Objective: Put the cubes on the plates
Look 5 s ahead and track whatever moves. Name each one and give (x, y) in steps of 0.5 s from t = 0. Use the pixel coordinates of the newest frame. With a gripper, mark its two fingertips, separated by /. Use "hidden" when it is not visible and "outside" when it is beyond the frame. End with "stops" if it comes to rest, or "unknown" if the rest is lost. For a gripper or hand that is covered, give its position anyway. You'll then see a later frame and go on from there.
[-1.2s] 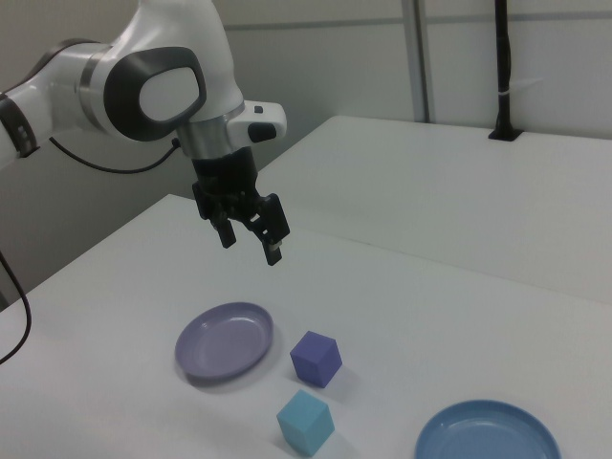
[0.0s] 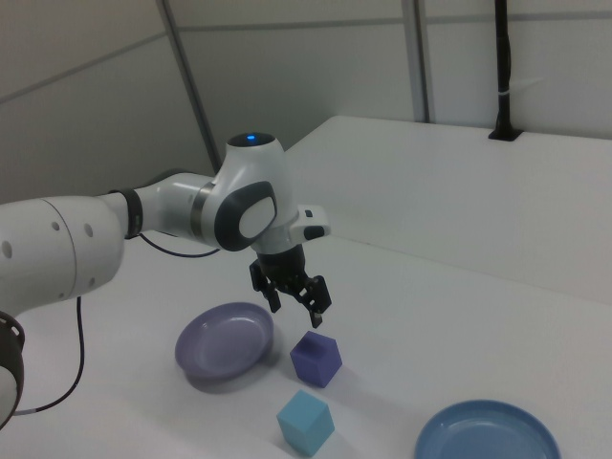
purple cube: (316, 359) (316, 359) (316, 359) (295, 347) (258, 326) (222, 306) (225, 317) (228, 329) (230, 338) stops
gripper: (317, 326)/(279, 312) (331, 343)/(293, 330) (337, 357)/(302, 345) (331, 359)/(307, 351) (307, 311)/(283, 305) (237, 306)/(214, 302) (232, 324)/(206, 321) (234, 314)/(198, 310) (295, 347)/(257, 335) (317, 409)/(277, 393) (317, 418)/(276, 402)

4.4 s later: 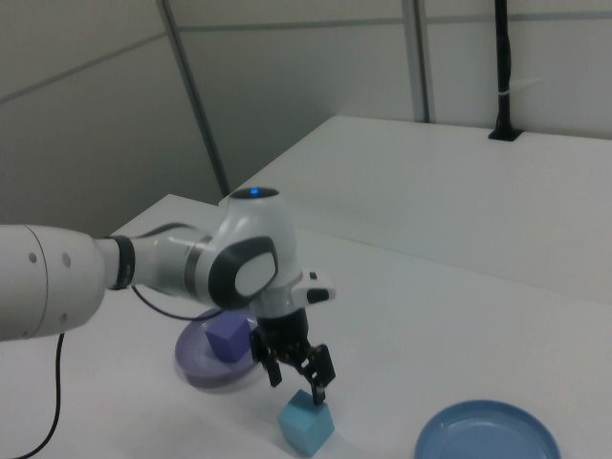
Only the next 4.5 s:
light blue cube: (306, 423) (300, 428) (295, 434) (294, 435) (294, 435) (316, 413) (385, 417) (466, 428) (495, 434) (511, 438)
gripper: (319, 399)/(279, 384) (314, 421)/(273, 406) (308, 394)/(266, 381) (311, 420)/(268, 406) (316, 436)/(273, 423) (324, 425)/(296, 416) (408, 389)/(377, 375) (495, 430)/(463, 412) (531, 446)/(483, 420) (438, 366)/(387, 344)

